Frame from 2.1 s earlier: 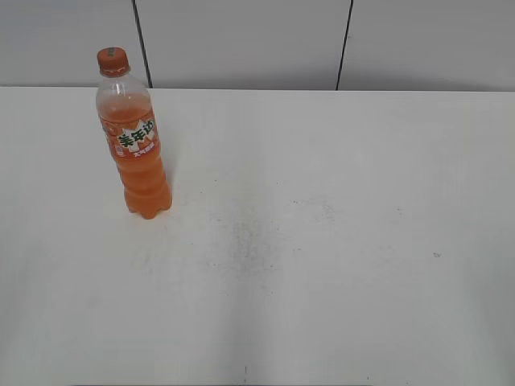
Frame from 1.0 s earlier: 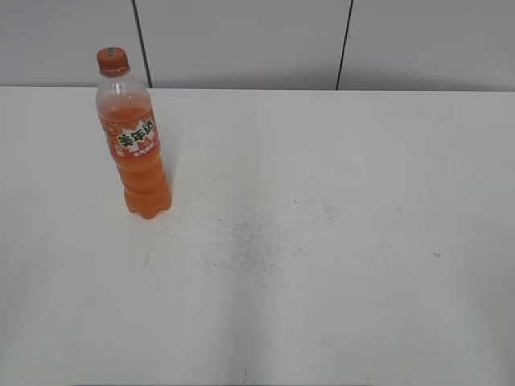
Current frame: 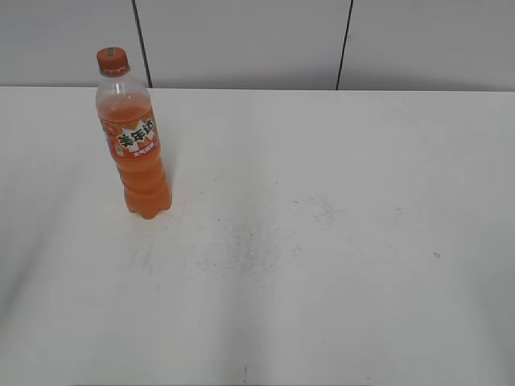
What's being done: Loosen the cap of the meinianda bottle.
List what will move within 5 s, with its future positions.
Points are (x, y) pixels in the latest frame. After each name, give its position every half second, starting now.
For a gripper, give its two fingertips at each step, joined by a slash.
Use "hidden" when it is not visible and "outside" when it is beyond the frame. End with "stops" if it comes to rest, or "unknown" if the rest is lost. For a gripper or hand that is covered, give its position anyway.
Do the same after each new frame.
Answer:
orange soda bottle: (134, 140) (134, 140) (134, 140) (134, 140) (134, 140) (134, 139) (134, 136) (215, 143) (317, 170) stops
orange bottle cap: (113, 60) (113, 60) (113, 60) (113, 60) (113, 60) (113, 58) (113, 55) (203, 62) (327, 93) stops
robot's left gripper: outside outside outside (23, 113)/(42, 130) (105, 154)/(113, 177) (148, 144)/(156, 168) (156, 146)/(161, 163) (242, 154)/(249, 173) (324, 179)/(336, 203) stops

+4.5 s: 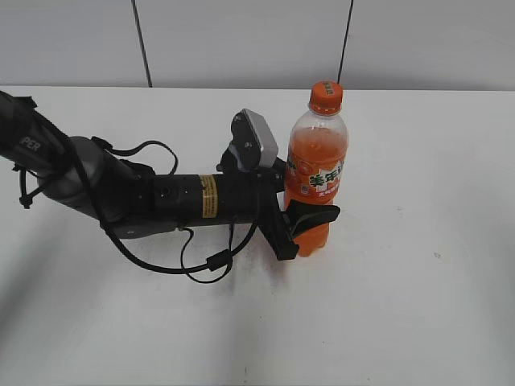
robot's right gripper: outside outside (318, 61)/(350, 55) (309, 94)/(339, 87) (314, 96)/(328, 85) (320, 103)/(318, 82) (317, 64)/(351, 47) (318, 102)/(353, 92) (313, 98)/(337, 91) (328, 108)/(327, 89) (323, 103)/(318, 67)

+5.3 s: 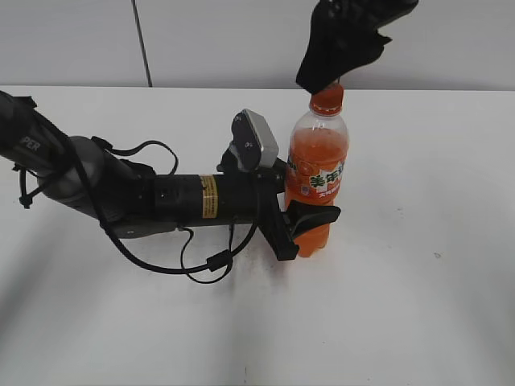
robot's right gripper: (315, 74)/(336, 47) (319, 83)/(358, 76) (312, 98)/(343, 93) (323, 108)/(329, 91) (330, 110)/(323, 89) (326, 78)/(336, 46) (317, 60)/(360, 60) (309, 96)/(340, 95) (323, 105)/(326, 87) (327, 107)/(321, 78) (320, 35)/(354, 21)

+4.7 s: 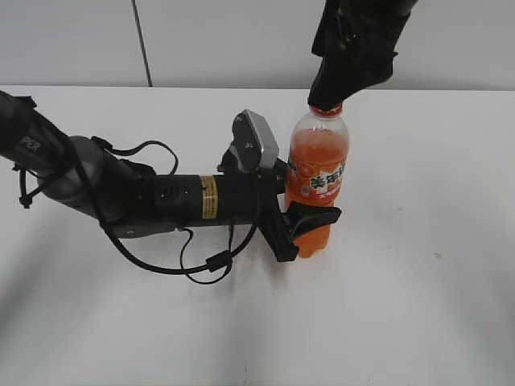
robot's right gripper: (320, 92)/(323, 50) (318, 36)/(357, 31) (310, 95)/(347, 88) (320, 101)/(334, 90) (330, 106)/(323, 86) (340, 77)/(343, 35) (321, 64)/(363, 60) (316, 103)/(339, 99) (327, 113)/(324, 93) (327, 116)/(318, 87) (331, 62)/(354, 29)

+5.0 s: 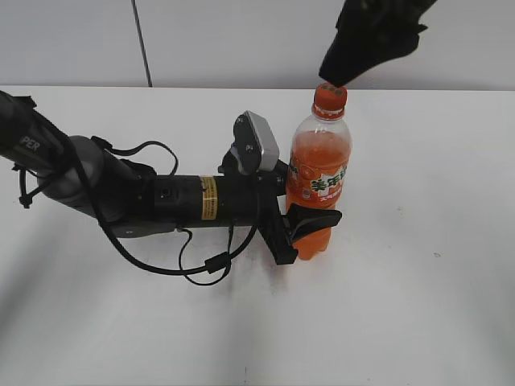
robot's right gripper: (333, 68)/(348, 31) (316, 77)/(363, 71) (318, 98)/(339, 95) (329, 107)/(326, 87) (329, 102)/(324, 82) (330, 101)/(325, 81) (325, 100)/(322, 72) (333, 63)/(348, 25) (338, 58)/(383, 65) (318, 72)/(359, 85) (310, 94)/(340, 106)

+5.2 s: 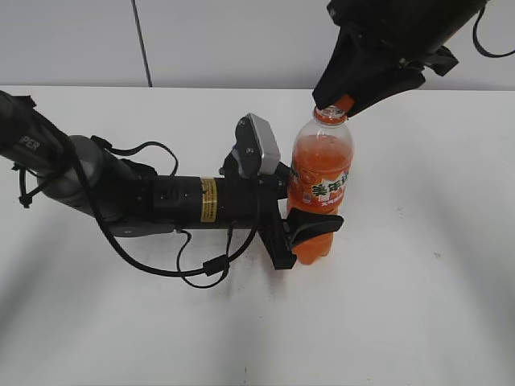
orange bottle cap: (340, 100) (360, 49) (455, 76) (454, 138) (446, 179) (441, 187) stops
robot's left gripper: (328, 193)/(339, 218) (327, 193)/(338, 217) (326, 193)/(337, 217) (325, 192)/(336, 217) (325, 192)/(336, 216) (325, 193)/(336, 217) (303, 195)/(314, 231) (198, 109)/(207, 144) (7, 39)/(42, 60) outside outside
robot's right gripper: (324, 102)/(343, 107) (340, 54)/(359, 57) (439, 79)/(460, 78) (460, 153)/(480, 153) (428, 195)/(445, 195) (420, 200)/(456, 196) (425, 168)/(463, 164) (453, 107)/(495, 95) (493, 25)/outside outside outside

